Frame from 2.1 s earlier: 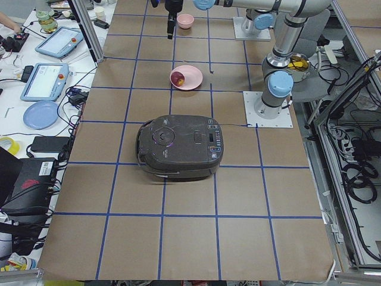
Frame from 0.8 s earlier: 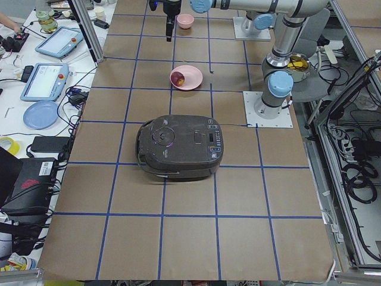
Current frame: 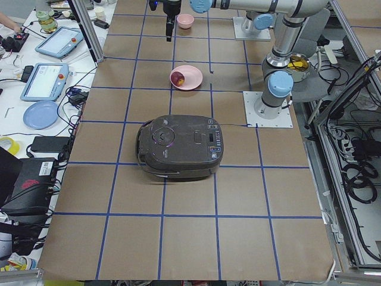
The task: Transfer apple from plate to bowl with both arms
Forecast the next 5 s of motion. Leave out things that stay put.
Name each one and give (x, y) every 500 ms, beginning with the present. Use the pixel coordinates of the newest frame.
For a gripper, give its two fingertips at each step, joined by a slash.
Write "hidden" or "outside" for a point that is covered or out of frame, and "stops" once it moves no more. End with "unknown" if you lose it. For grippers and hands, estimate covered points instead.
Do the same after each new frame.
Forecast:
robot's left gripper: (169, 43)/(171, 31) (169, 43)/(171, 31) (169, 43)/(171, 31) (169, 43)/(171, 31) (169, 43)/(171, 32) (173, 52)/(169, 41) (180, 69)/(172, 60) (181, 75)/(172, 68) (181, 79)/(172, 71) (182, 82)/(173, 75) (181, 83)/(175, 77)
robot's right gripper: outside outside outside outside outside outside outside (182, 14)/(183, 7) (186, 24)/(186, 19) (186, 22)/(186, 21) (183, 23)/(183, 22)

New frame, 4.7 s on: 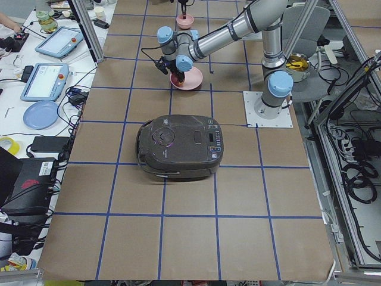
red apple: (177, 79) (174, 75) (173, 70) (174, 63) (175, 57) (176, 50) (179, 46) (181, 42) stops
small pink bowl: (185, 21) hidden hidden hidden hidden (184, 44) stops
robot's left gripper: (182, 83)/(174, 76) (179, 81)/(173, 75) (175, 76)/(171, 68) (175, 69)/(174, 61) (176, 65)/(176, 57) (177, 57)/(177, 49) (180, 49)/(179, 42) (181, 44)/(179, 36) (185, 46)/(183, 39) (184, 45)/(181, 35) (178, 50)/(176, 39)
robot's right gripper: (185, 22)/(185, 21) (182, 26)/(182, 26) (184, 38)/(184, 38) (186, 42)/(186, 41) (181, 38)/(183, 33) (176, 10)/(178, 3) outside stops

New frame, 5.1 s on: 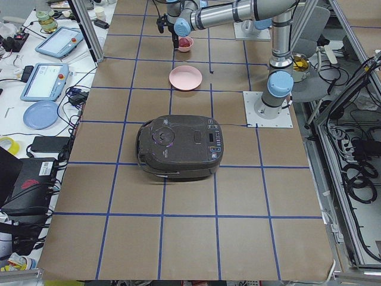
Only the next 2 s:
robot's left gripper: (176, 52)/(174, 41) (173, 53)/(173, 42) (176, 38)/(177, 28) (174, 41)/(173, 29) (172, 43)/(172, 31)

